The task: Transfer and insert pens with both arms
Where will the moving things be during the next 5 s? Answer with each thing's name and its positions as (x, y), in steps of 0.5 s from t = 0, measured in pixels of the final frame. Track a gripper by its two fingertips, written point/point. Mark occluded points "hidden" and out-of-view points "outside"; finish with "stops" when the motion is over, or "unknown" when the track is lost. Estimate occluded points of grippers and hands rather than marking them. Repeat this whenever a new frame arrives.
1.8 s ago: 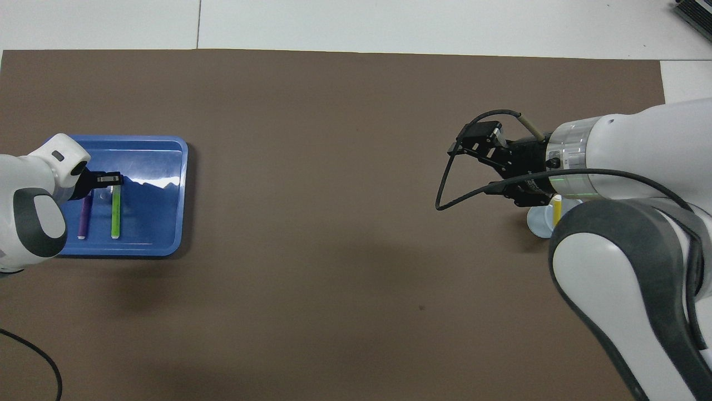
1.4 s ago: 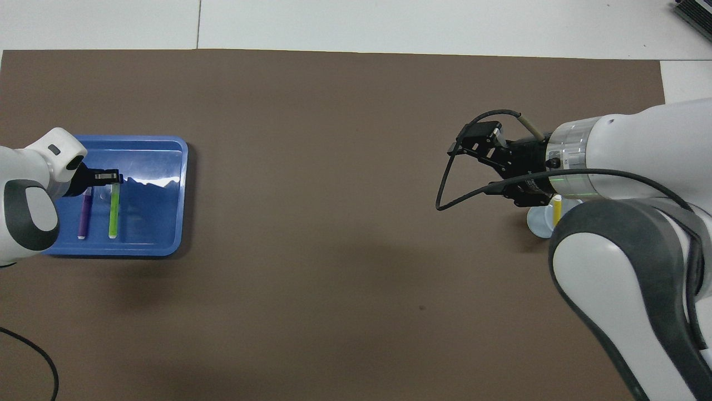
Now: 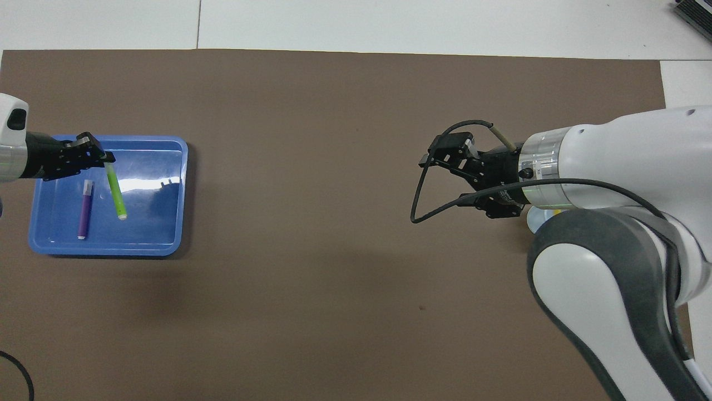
green pen: (115, 189) (112, 165) (113, 140) (153, 139) (174, 150) (197, 167) (223, 180) (237, 179) (244, 185) stops
robot's left gripper: (108, 151)/(103, 156) (96, 139)/(93, 146) (90, 119)/(89, 127) (127, 122)/(128, 130) (156, 141)/(158, 149) (162, 159)/(164, 168) (197, 175)/(200, 183) (210, 179)/(214, 187) (223, 186)/(227, 194) stops
robot's right gripper: (450, 202)/(416, 166) (415, 210)/(382, 173) (379, 216)/(345, 181) (351, 215)/(316, 183) (347, 217)/(311, 186) (347, 216)/(307, 191) (322, 205)/(282, 177) (294, 192)/(258, 165) (275, 184)/(243, 160) (270, 195)/(240, 176) (272, 200)/(244, 186)

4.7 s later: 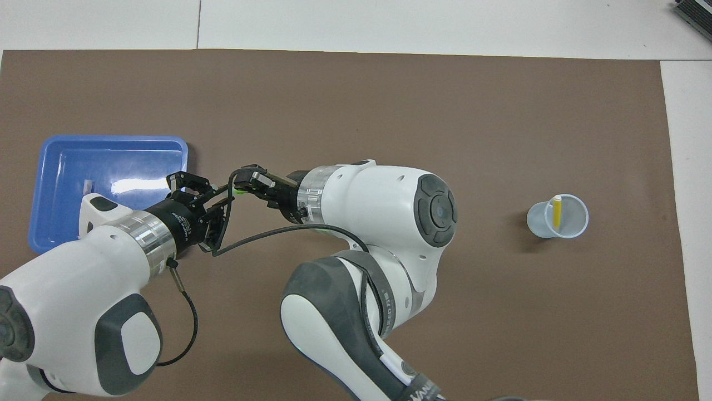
green pen: (245, 189) (245, 188) (246, 189) (249, 190) (249, 190) (299, 196) hidden hidden hidden (565, 209) (557, 214)
robot's left gripper: (224, 187)/(228, 194) (224, 187)/(227, 194) (223, 187)/(227, 195) (225, 189)/(229, 197) (223, 187)/(228, 199) (205, 171)/(227, 217) (191, 171)/(199, 219) (160, 189)/(141, 231) (133, 206)/(102, 236) (118, 219)/(77, 235) (105, 213)/(64, 224)
robot's right gripper: (270, 200)/(240, 183) (273, 200)/(246, 186) (274, 193)/(250, 180) (264, 188)/(254, 183) (264, 188)/(254, 183) (305, 190)/(294, 188) (426, 182)/(416, 186) (584, 166)/(575, 174) (585, 183)/(577, 190) (579, 189)/(570, 198) (604, 175)/(569, 206)

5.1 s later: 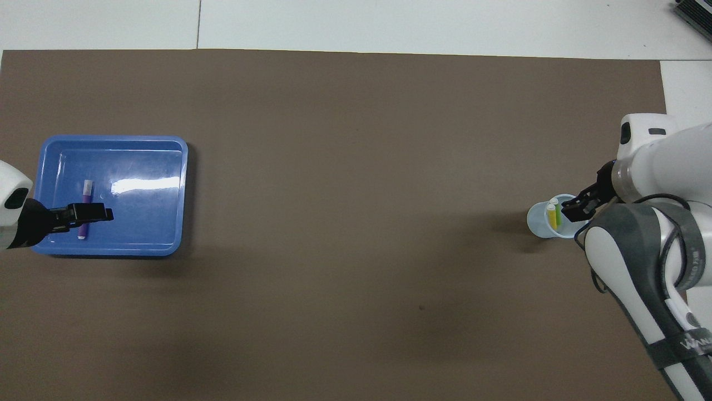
robot's left gripper: (103, 213)/(62, 223) (92, 204)/(52, 213) (92, 196)/(52, 203) (89, 187)/(50, 191) (92, 181)/(56, 183) (93, 182)/(59, 182) (94, 181)/(61, 180) (97, 179)/(67, 179) (94, 178)/(74, 178) (91, 177)/(79, 177) (93, 176)/(85, 176)
robot's right gripper: (605, 175)/(570, 206) (636, 193)/(589, 217) (661, 226)/(607, 241) (662, 229)/(606, 241) (671, 229)/(613, 242) (663, 236)/(607, 248) (667, 243)/(611, 254) (665, 237)/(609, 249) (663, 238)/(607, 250) (651, 242)/(595, 257) (660, 210)/(604, 221)

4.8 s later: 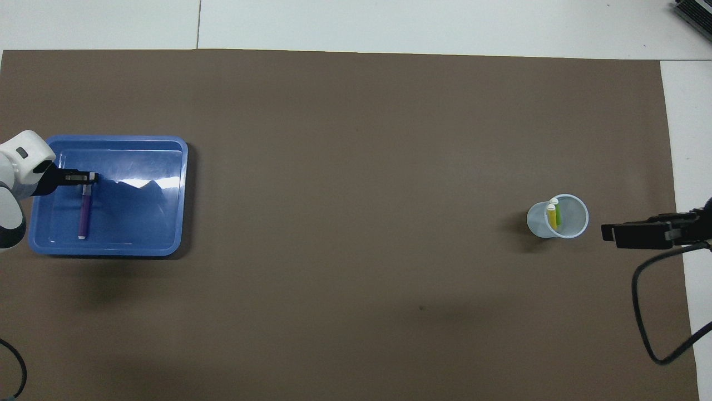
purple pen: (86, 209) (86, 209) (86, 209) (85, 209) (85, 209) (84, 209) (80, 207) (75, 196) (71, 184) (67, 168) (69, 147)
robot's left gripper: (94, 176)/(83, 176) (101, 176)/(82, 176) (98, 177)/(80, 176) (93, 177)/(82, 176) (90, 176)/(84, 176) (92, 177)/(86, 177) (86, 175)/(81, 175) (75, 163)/(69, 164) (64, 151)/(59, 155) (42, 144)/(38, 149) (40, 131)/(38, 138)
robot's right gripper: (662, 222)/(607, 232) (668, 205)/(611, 215) (667, 214)/(610, 226) (610, 216)/(555, 219) (576, 205)/(527, 202) (553, 213)/(505, 208) (552, 213)/(504, 208) (546, 215)/(500, 206) (550, 214)/(504, 205) (547, 216)/(501, 205) (540, 216)/(496, 205)

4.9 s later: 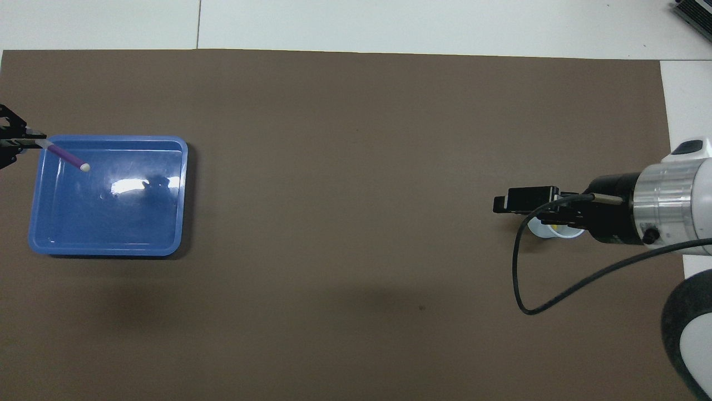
purple pen: (63, 154) (86, 127) (120, 114) (158, 115) (197, 123) (236, 138) (250, 153) (255, 159) stops
robot's left gripper: (38, 135)/(36, 142) (55, 116)/(55, 124) (88, 106)/(89, 114) (126, 114)/(128, 122) (172, 123)/(174, 132) (196, 138)/(198, 147) (213, 156)/(216, 164) (217, 161)/(220, 169) stops
robot's right gripper: (541, 216)/(497, 205) (533, 216)/(490, 203) (468, 209)/(428, 182) (415, 206)/(378, 174) (384, 199)/(347, 169) (348, 186)/(309, 156) (317, 160)/(277, 131) (312, 162)/(275, 136) (299, 162)/(269, 143) (287, 152)/(269, 141) (279, 148)/(271, 143)

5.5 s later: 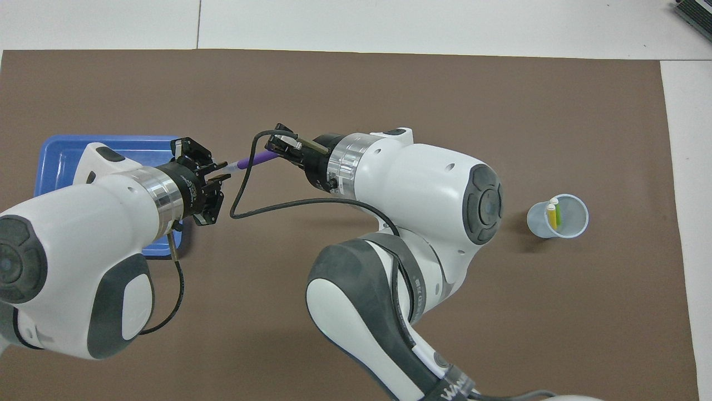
purple pen: (255, 160) (257, 165) (334, 179) (452, 192) (500, 195) (578, 200) (568, 202) (560, 208) stops
robot's left gripper: (221, 164)/(224, 172) (215, 150)/(226, 188) (209, 144)/(225, 194) (200, 146)/(206, 198) (171, 170)/(145, 213) (135, 189)/(90, 215) (103, 187)/(52, 204) (88, 186)/(33, 198) (99, 180)/(43, 189) (96, 169)/(34, 173) (87, 167)/(25, 172)
robot's right gripper: (279, 148)/(271, 143) (280, 151)/(271, 146) (327, 173)/(317, 173) (446, 171)/(437, 175) (564, 169)/(556, 175) (575, 170)/(568, 177) (571, 177)/(562, 185) (600, 166)/(564, 197) (661, 194)/(610, 222) (657, 232)/(596, 242) (648, 207)/(589, 214)

